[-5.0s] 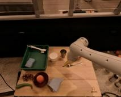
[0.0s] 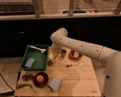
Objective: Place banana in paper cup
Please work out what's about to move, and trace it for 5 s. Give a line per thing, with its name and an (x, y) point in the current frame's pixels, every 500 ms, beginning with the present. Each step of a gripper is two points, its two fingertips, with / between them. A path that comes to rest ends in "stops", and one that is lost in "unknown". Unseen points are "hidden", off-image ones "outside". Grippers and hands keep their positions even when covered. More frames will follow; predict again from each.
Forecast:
yellow banana: (54, 57) (55, 57) (55, 57) (55, 57) (55, 57) (56, 57) (56, 56) (57, 57) (57, 57) (57, 56) (55, 55)

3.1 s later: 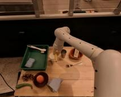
robot's right gripper: (56, 56)/(55, 56) (57, 56)/(56, 56) (57, 56)/(56, 56) (56, 55)/(55, 55) (55, 55)/(54, 55) (58, 55)/(50, 55) (60, 55)/(48, 54) stops

